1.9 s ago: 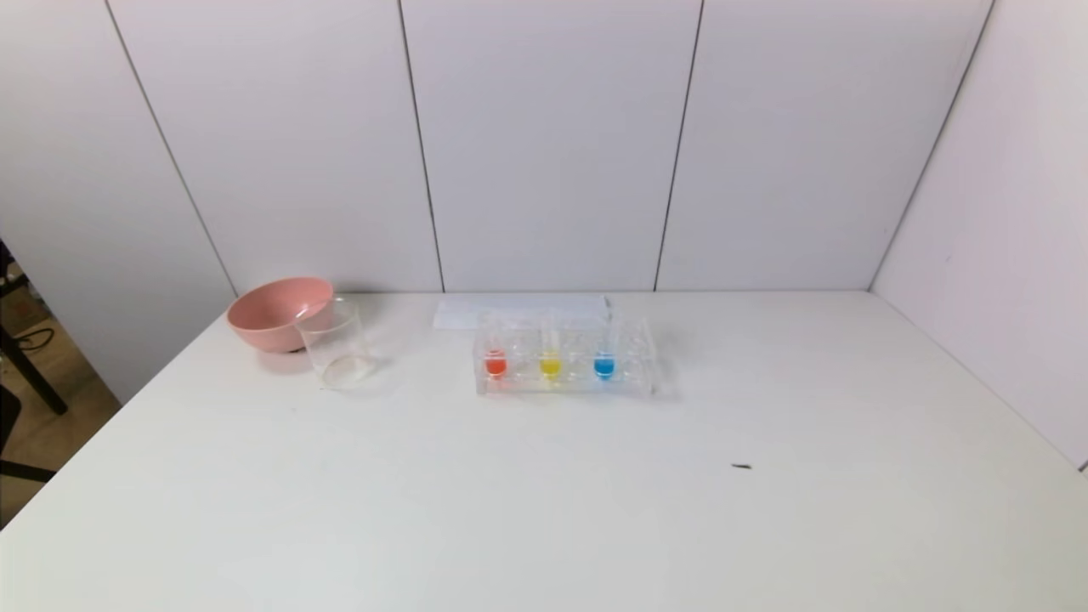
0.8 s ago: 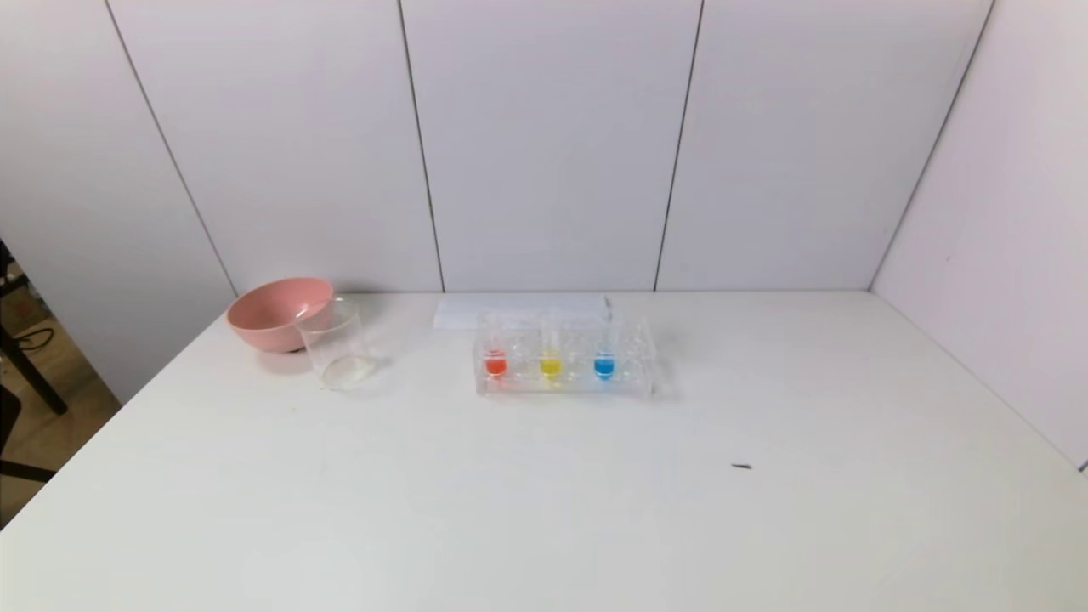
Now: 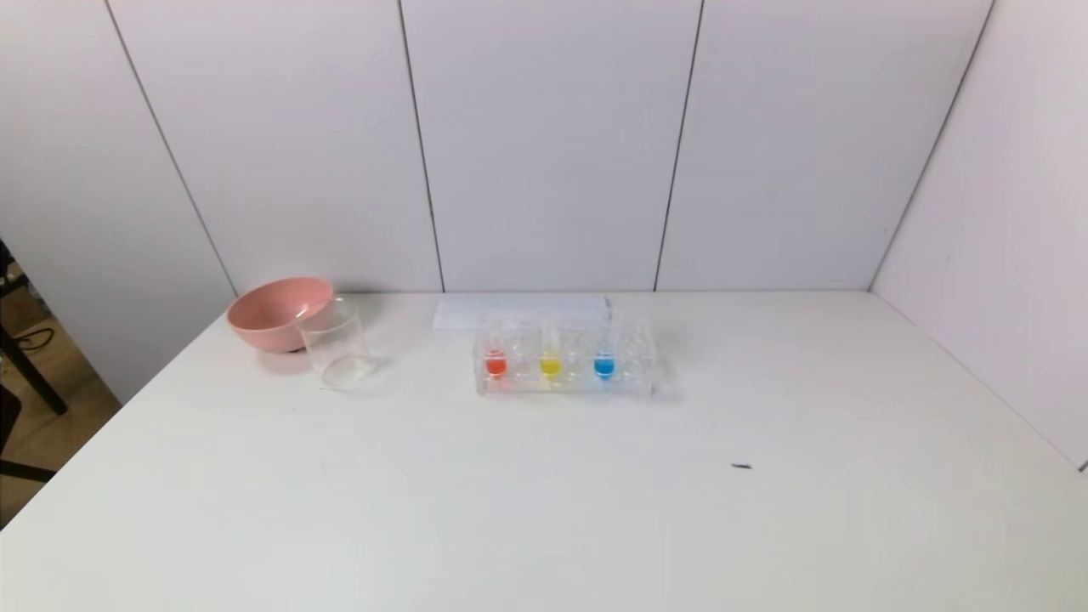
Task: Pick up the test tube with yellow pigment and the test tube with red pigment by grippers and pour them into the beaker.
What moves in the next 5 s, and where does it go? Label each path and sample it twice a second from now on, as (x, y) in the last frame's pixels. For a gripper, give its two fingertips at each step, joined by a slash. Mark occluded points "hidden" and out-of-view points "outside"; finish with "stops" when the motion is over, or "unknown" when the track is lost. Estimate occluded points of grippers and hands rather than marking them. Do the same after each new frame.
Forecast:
robot's left gripper: outside outside outside outside outside outside/(73, 247) (85, 225)/(195, 234) (211, 234)/(304, 244) (301, 264)/(386, 273) (359, 294)/(436, 306) (392, 315)/(465, 328)

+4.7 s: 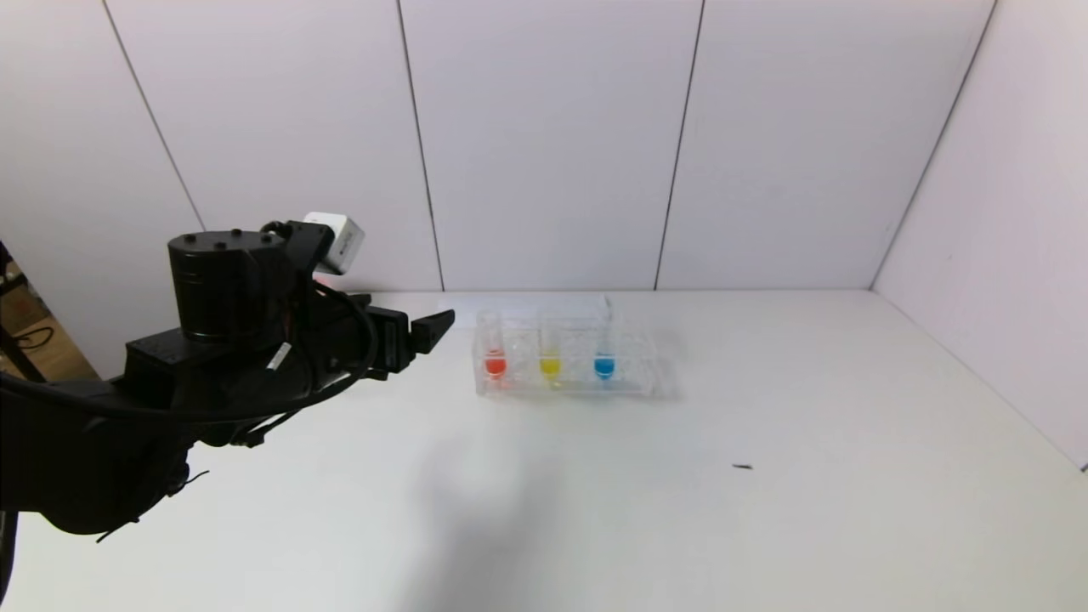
robot's left gripper: (370, 304)/(446, 317) (399, 319)/(472, 333) (418, 331)/(488, 346) (432, 331)/(499, 346) (443, 324)/(509, 338) (445, 324)/(510, 336) (450, 327)/(514, 339) (454, 326)/(518, 339) (462, 330)/(517, 342) (483, 338)/(497, 341) (483, 338)/(497, 342)

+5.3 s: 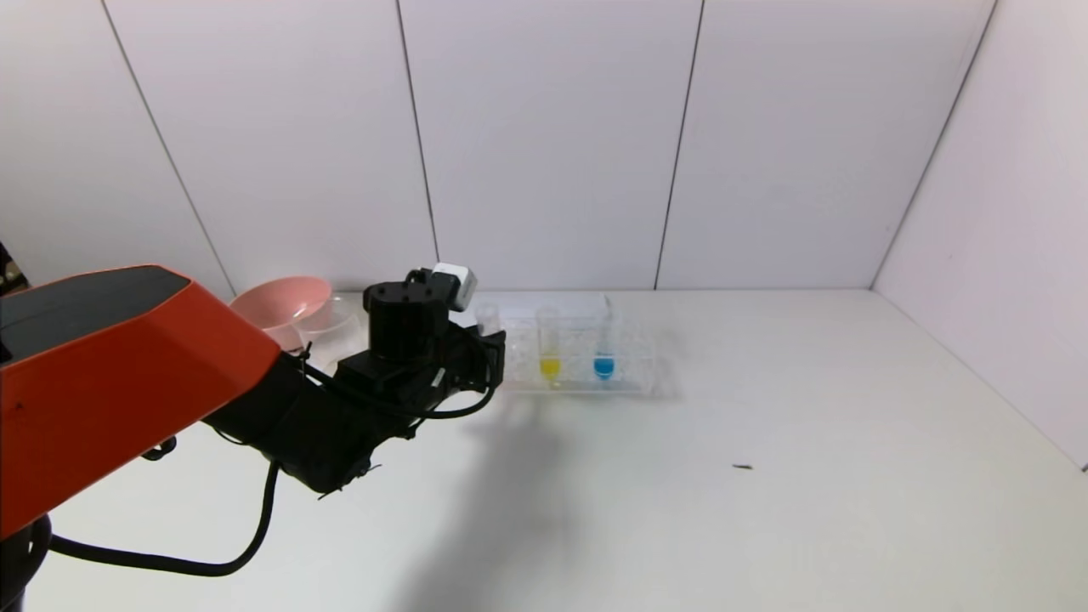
test tube with red pigment: (491, 343) (488, 328) (486, 312) (479, 298) (470, 286) (454, 275) (427, 265) (388, 254) (351, 248) (319, 248) (289, 251)
robot's left gripper: (482, 332)/(496, 336) (481, 316)/(496, 319) (481, 298)/(497, 301) (475, 285)/(491, 288) (465, 272)/(481, 275) (446, 265)/(463, 268) (415, 256)/(433, 259) (380, 247)/(398, 250) (337, 238)/(355, 240) (314, 240)/(332, 242) (277, 243)/(296, 244)

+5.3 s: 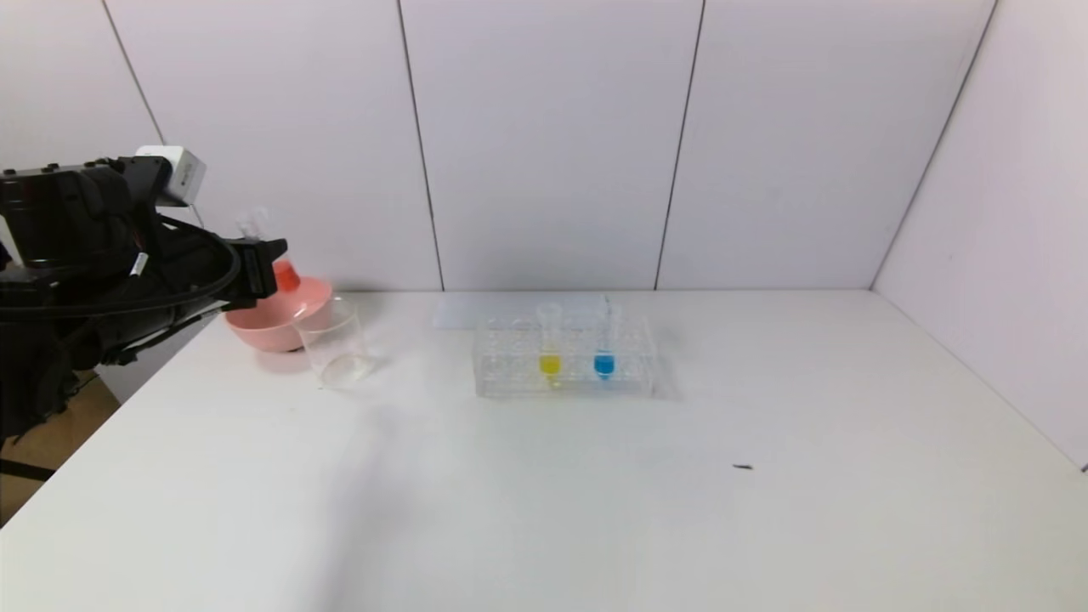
test tube with red pigment: (270, 253) (255, 258) (239, 263) (225, 267) (231, 271) (240, 279) (248, 287) (251, 292) (249, 296) stops
robot's left gripper: (259, 246)/(278, 247) (245, 252)/(263, 252) (226, 258)/(245, 258) (214, 260)/(233, 260) (215, 265)/(234, 265) (229, 268)/(246, 269) (240, 281)/(256, 285) (246, 276)/(261, 282) (245, 285)/(259, 292) (244, 286)/(257, 295) (239, 289)/(251, 298)

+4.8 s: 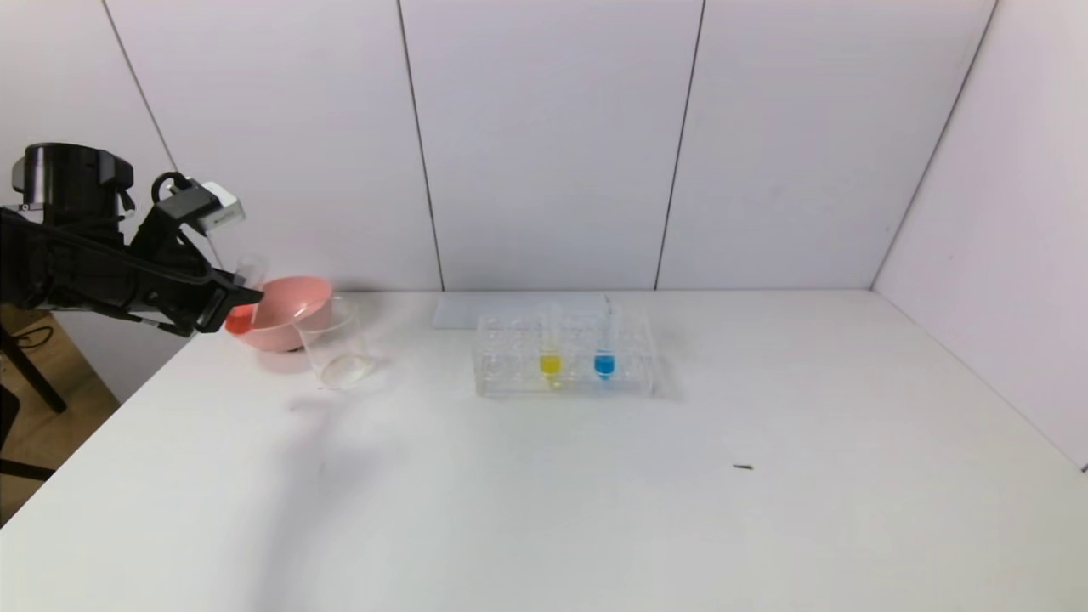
test tube with red pigment: (245, 297) (238, 303) (233, 308) (233, 309) (232, 310) (230, 313) (228, 316) (232, 316) (243, 316) stops
robot's left gripper: (242, 286)/(255, 295) (237, 291)/(249, 301) (234, 296)/(244, 306) (235, 297)/(244, 308) (236, 298)/(245, 310) (233, 303)/(243, 315) (230, 307)/(239, 319) (234, 305)/(242, 317) (248, 307)/(255, 319) stops

